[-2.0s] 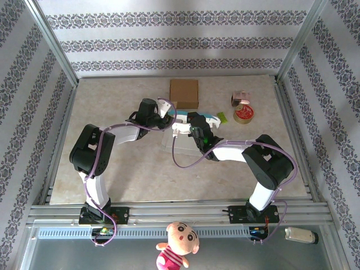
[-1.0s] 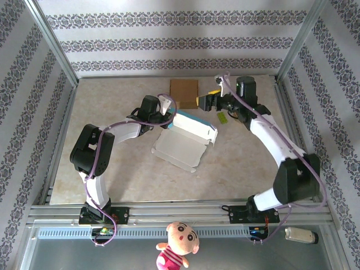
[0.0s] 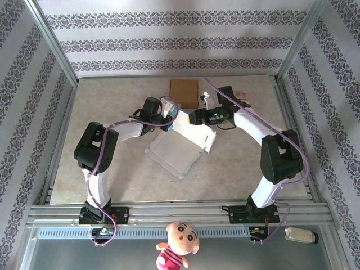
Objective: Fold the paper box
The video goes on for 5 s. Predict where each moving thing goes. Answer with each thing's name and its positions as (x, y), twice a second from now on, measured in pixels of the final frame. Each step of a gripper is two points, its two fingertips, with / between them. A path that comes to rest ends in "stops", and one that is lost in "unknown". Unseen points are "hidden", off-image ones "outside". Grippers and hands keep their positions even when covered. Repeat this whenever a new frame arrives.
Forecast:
robot's right gripper: (189, 120)/(197, 120) (193, 113)/(202, 116) (191, 119)/(198, 122) (190, 119)/(199, 122) (189, 117)/(197, 120) (187, 121)/(193, 123) (185, 124)/(192, 125) (186, 124)/(194, 124) (187, 124)/(194, 124) (187, 124)/(195, 124) (187, 117)/(197, 118)

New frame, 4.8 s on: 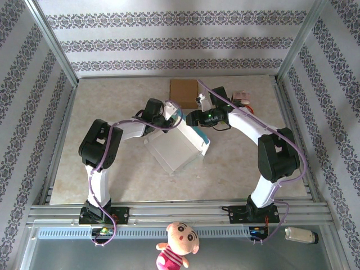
blue and white paper box: (177, 141) (180, 137) (180, 137) (180, 137) (179, 138) (179, 141) (180, 145) (181, 149) stops
robot's left gripper: (173, 120)/(174, 121) (165, 114)/(171, 118) (160, 89)/(169, 89) (167, 101)/(177, 98) (167, 107)/(175, 104) (166, 112)/(171, 110) (162, 120)/(167, 117) (161, 123)/(167, 120) (162, 125)/(167, 123) stops
robot's right gripper: (186, 123)/(194, 123) (201, 99)/(213, 102) (213, 117)/(223, 126) (205, 121)/(212, 130) (203, 121)/(210, 129) (201, 121)/(206, 127) (200, 123)/(207, 129) (199, 127)/(205, 131) (201, 129)/(209, 132) (202, 151)/(209, 153) (199, 147)/(210, 150)

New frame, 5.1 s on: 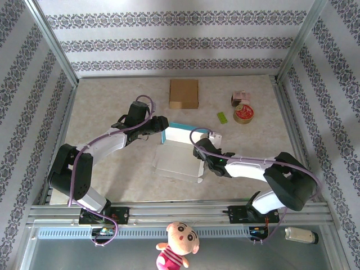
blue and white paper box: (182, 151) (183, 152) (182, 153) (182, 153) (183, 152) (185, 150) (185, 144) (181, 138) (180, 135) stops
robot's left gripper: (162, 125)/(168, 124) (162, 126)/(168, 124) (161, 126)/(167, 124) (161, 126)/(167, 124) (156, 125)/(166, 123) (171, 133)/(174, 133) (187, 148)/(187, 148) (198, 151)/(198, 151) (195, 147)/(195, 147) stops
robot's right gripper: (199, 146)/(211, 149) (195, 144)/(202, 146) (198, 144)/(210, 145) (210, 143)/(220, 143) (212, 138)/(213, 138) (210, 130)/(211, 130) (210, 125)/(210, 125) (209, 127)/(210, 127) (207, 129)/(208, 129) (205, 127)/(206, 127) (201, 129)/(202, 129)

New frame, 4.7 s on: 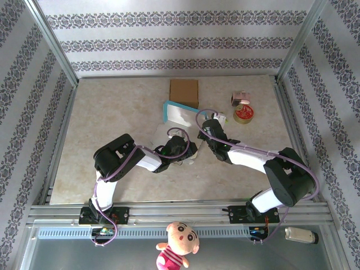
robot's left gripper: (196, 147)/(196, 147) (196, 147)/(196, 147) (184, 145)/(187, 144) (172, 139)/(175, 139) (179, 144)/(180, 143) stops
robot's right gripper: (205, 127)/(206, 127) (199, 130)/(200, 131) (200, 133)/(201, 133) (200, 133)/(201, 133) (193, 130)/(197, 131) (183, 130)/(193, 130) (214, 112)/(229, 107) (216, 118)/(224, 109) (206, 123)/(210, 114) (198, 122)/(201, 114) (192, 122)/(195, 117)

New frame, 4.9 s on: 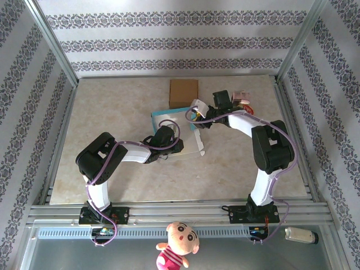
robot's left gripper: (181, 144)/(182, 144) (181, 145)/(182, 144) (181, 144)/(182, 144) (172, 133)/(178, 132) (125, 106)/(133, 102) (139, 111)/(146, 104) (144, 120)/(149, 115) (146, 121)/(151, 118) stops
robot's right gripper: (193, 122)/(195, 116) (192, 120)/(194, 117) (191, 114)/(191, 113) (189, 119)/(189, 119) (190, 118)/(190, 118) (188, 118)/(188, 118) (188, 119)/(188, 118) (193, 112)/(195, 108) (201, 109)/(203, 104) (193, 113)/(194, 107) (187, 116)/(188, 110)

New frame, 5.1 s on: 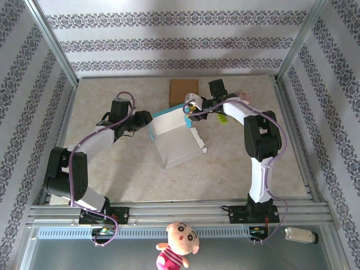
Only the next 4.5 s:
blue and white paper box: (176, 136) (177, 137) (177, 141) (170, 153) (168, 157) (167, 157) (167, 157) (168, 156) (168, 149) (206, 121)
robot's left gripper: (146, 121)/(152, 118) (145, 122)/(151, 118) (127, 110)/(139, 106) (140, 121)/(152, 121) (151, 137)/(159, 137) (154, 138)/(160, 138) (154, 137)/(160, 137) (153, 137)/(160, 136) (140, 121)/(154, 122) (126, 119)/(141, 117)
robot's right gripper: (187, 116)/(188, 110) (184, 111)/(184, 110) (178, 111)/(178, 111) (175, 131)/(175, 131) (174, 130)/(174, 129) (172, 133)/(174, 131) (172, 131)/(172, 131) (171, 131)/(173, 129) (176, 123)/(176, 123) (186, 106)/(186, 106)

